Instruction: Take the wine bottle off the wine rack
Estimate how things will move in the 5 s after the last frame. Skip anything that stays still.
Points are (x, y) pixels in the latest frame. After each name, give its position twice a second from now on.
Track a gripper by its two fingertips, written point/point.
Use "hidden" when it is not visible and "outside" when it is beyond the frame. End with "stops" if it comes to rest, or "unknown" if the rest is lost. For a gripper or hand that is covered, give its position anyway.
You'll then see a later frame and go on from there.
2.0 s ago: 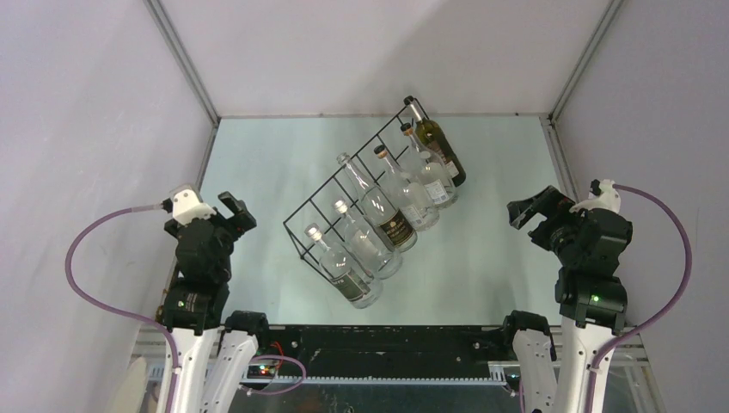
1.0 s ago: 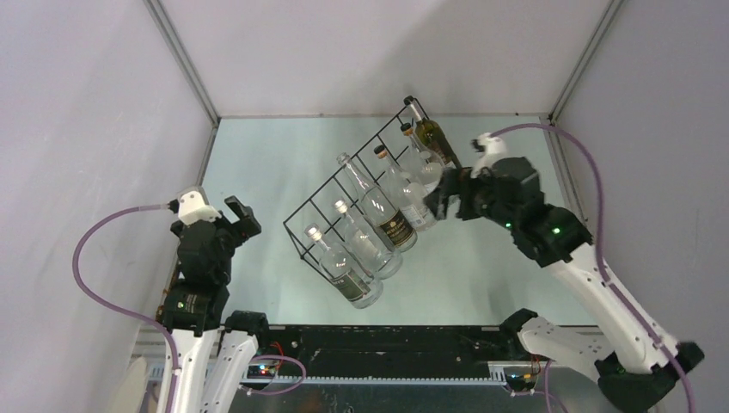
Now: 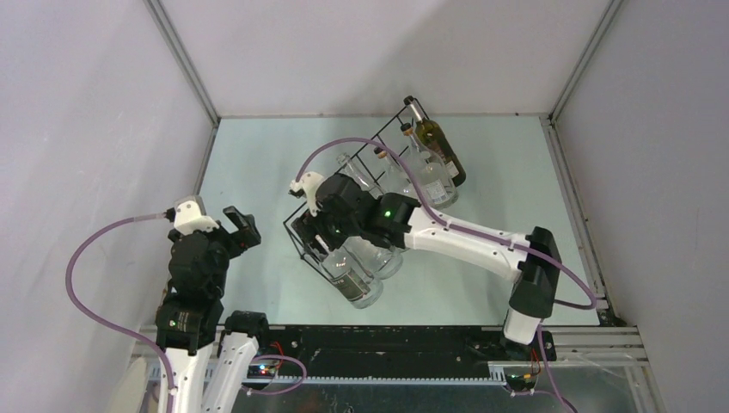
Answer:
clear bottle with dark green label: (345, 268) (345, 268) (345, 268) (347, 270) (353, 274) (359, 280) (363, 285) (376, 287) (395, 287) (436, 262) (476, 235)
robot's left gripper: (215, 228)/(250, 214) (215, 229)/(249, 214) (215, 229)/(249, 214) (214, 229)/(249, 214) (214, 229)/(249, 214) (215, 228)/(250, 214) (216, 228)/(251, 214) (218, 227)/(253, 213) (225, 221)/(260, 210) (262, 209)/(296, 206) (272, 210)/(306, 207)
robot's right gripper: (306, 249)/(324, 229) (309, 245)/(325, 228) (308, 244)/(322, 228) (311, 243)/(319, 234) (316, 246)/(324, 237) (331, 256)/(339, 246) (342, 262)/(350, 251) (359, 266)/(367, 256) (379, 269)/(388, 259) (433, 237)/(445, 231) (486, 206)/(499, 207)

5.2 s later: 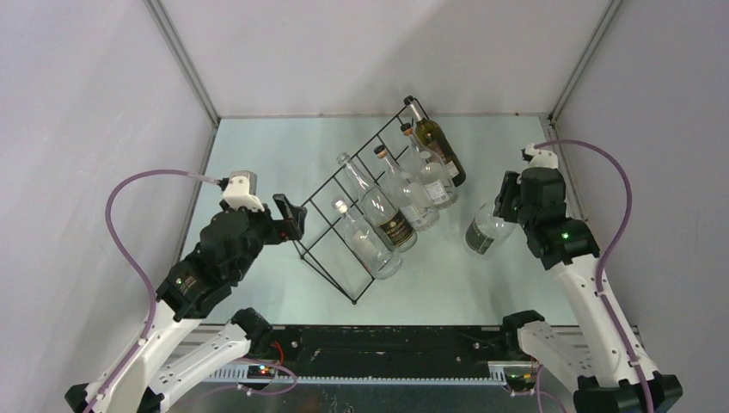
clear bottle with dark green label: (491, 225) (509, 207) (513, 197) stops
plain clear bottle: (368, 242) (368, 242) (368, 242) (368, 242) (368, 242) (368, 242) (368, 242) (365, 238) (356, 226) (346, 211) (342, 203)
clear bottle with black and gold label: (379, 205) (379, 205) (379, 205) (379, 205) (379, 205) (379, 205) (379, 205) (377, 203) (371, 194) (366, 183) (364, 177)
clear bottle with black cap: (408, 191) (408, 191) (408, 191) (408, 191) (408, 191) (408, 191) (408, 191) (406, 189) (402, 183) (398, 175) (396, 171)
black wire wine rack: (371, 202) (371, 202) (371, 202) (371, 202) (371, 202) (371, 202) (371, 202) (370, 199) (366, 191) (363, 180) (361, 174)
robot's left gripper: (272, 210)/(306, 207) (281, 211)/(315, 211) (283, 216)/(318, 216) (282, 225)/(316, 224) (286, 228)/(318, 224) (287, 235)/(312, 227) (294, 236)/(313, 230) (291, 230)/(308, 223) (282, 209)/(300, 200) (277, 189)/(295, 180) (274, 171)/(295, 162)
robot's right gripper: (498, 198)/(511, 200) (522, 177)/(534, 180) (522, 173)/(534, 175) (519, 164)/(535, 167) (522, 141)/(554, 149) (551, 122)/(588, 133) (540, 123)/(576, 132) (516, 134)/(551, 139) (514, 147)/(549, 151) (519, 155)/(554, 160) (516, 159)/(552, 163)

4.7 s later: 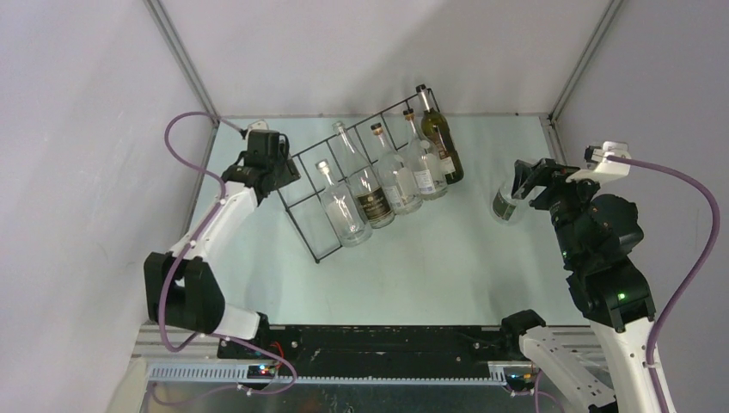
plain clear bottle: (343, 205) (341, 202) (340, 198) (339, 197) (339, 197) (339, 197) (341, 201) (344, 206) (349, 213) (358, 223) (379, 233)
robot's left gripper: (276, 180)/(294, 172) (270, 166)/(298, 156) (256, 167)/(287, 154) (300, 161)/(331, 156) (314, 166)/(338, 161) (316, 162)/(333, 158) (319, 160)/(330, 158) (329, 168)/(340, 167) (335, 178)/(346, 178) (347, 192)/(358, 193) (365, 212)/(376, 215)
robot's right gripper: (517, 158)/(552, 163) (515, 161)/(552, 165) (512, 166)/(549, 168) (511, 179)/(547, 179) (510, 187)/(545, 187) (509, 189)/(545, 189) (508, 190)/(543, 190) (507, 191)/(542, 191) (505, 195)/(540, 195) (500, 199)/(534, 197) (486, 206)/(517, 199)

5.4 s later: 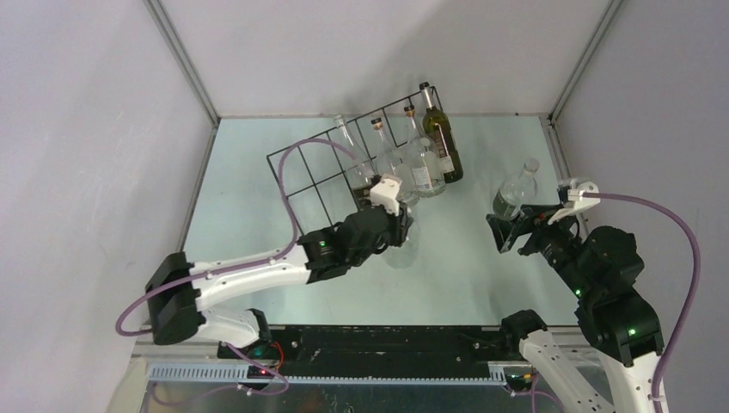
plain clear bottle: (400, 237) (419, 238) (421, 238) (421, 238) (421, 238) (442, 236) (468, 232) (498, 232) (525, 235) (532, 234) (532, 234)
robot's left gripper: (401, 214)/(412, 218) (421, 215)/(438, 223) (391, 221)/(421, 233) (339, 230)/(372, 235) (320, 227)/(353, 228) stops
robot's right gripper: (487, 211)/(518, 204) (489, 224)/(520, 222) (460, 232)/(486, 230) (418, 226)/(445, 218) (412, 214)/(435, 209) (419, 212)/(431, 208) (457, 203)/(469, 202) (511, 201)/(524, 204) (547, 207)/(559, 213) (543, 199)/(561, 211) (549, 185)/(577, 205)

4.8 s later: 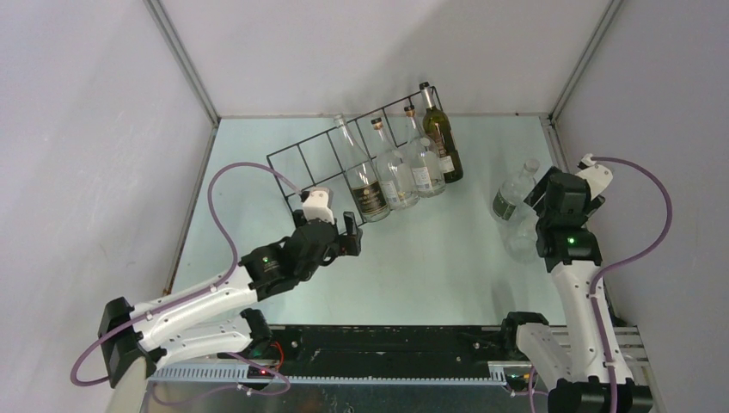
clear bottle with black and gold label: (362, 172) (362, 172) (362, 172) (362, 172) (362, 172) (362, 172) (362, 173) (363, 178) (365, 184) (370, 191) (376, 199)
robot's left gripper: (327, 228)/(360, 230) (321, 222)/(353, 222) (324, 175)/(355, 171) (331, 145)/(359, 140) (334, 140)/(356, 135) (342, 134)/(355, 131) (345, 134)/(356, 132) (345, 138)/(356, 137) (348, 145)/(359, 145) (358, 154)/(370, 155) (371, 162)/(382, 165)
robot's right gripper: (543, 191)/(568, 208) (562, 173)/(594, 197) (526, 159)/(564, 172) (493, 173)/(533, 176) (505, 176)/(545, 180) (511, 180)/(551, 185) (514, 185)/(554, 189) (508, 188)/(548, 193) (502, 192)/(540, 196) (496, 196)/(534, 200) (491, 199)/(529, 203)

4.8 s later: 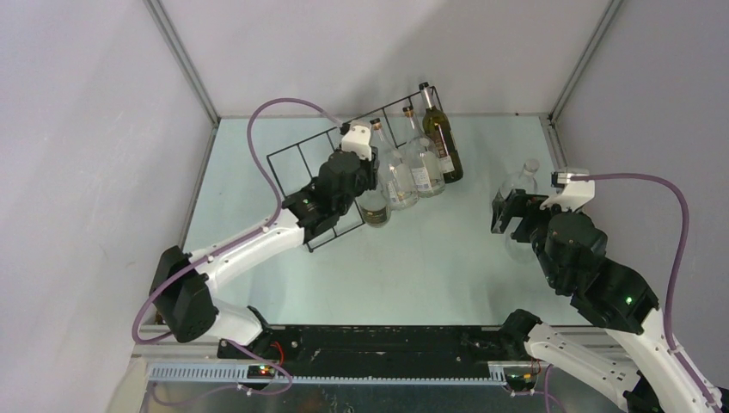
clear bottle with black and gold label: (374, 196) (380, 206) (386, 215) (394, 226) (396, 229) stops
robot's left gripper: (366, 159)/(378, 161) (380, 172)/(392, 177) (390, 187)/(401, 192) (396, 197)/(408, 202) (399, 201)/(410, 207) (396, 203)/(415, 212) (389, 201)/(421, 217) (379, 182)/(414, 198) (297, 176)/(332, 176) (272, 197)/(307, 193) (271, 203)/(306, 199)
robot's right gripper: (493, 198)/(530, 202) (492, 200)/(529, 204) (494, 205)/(531, 208) (495, 205)/(532, 209) (495, 205)/(533, 209) (495, 207)/(533, 211) (494, 208)/(533, 211) (475, 212)/(513, 206) (412, 213)/(445, 197) (381, 210)/(412, 199) (386, 206)/(400, 201)

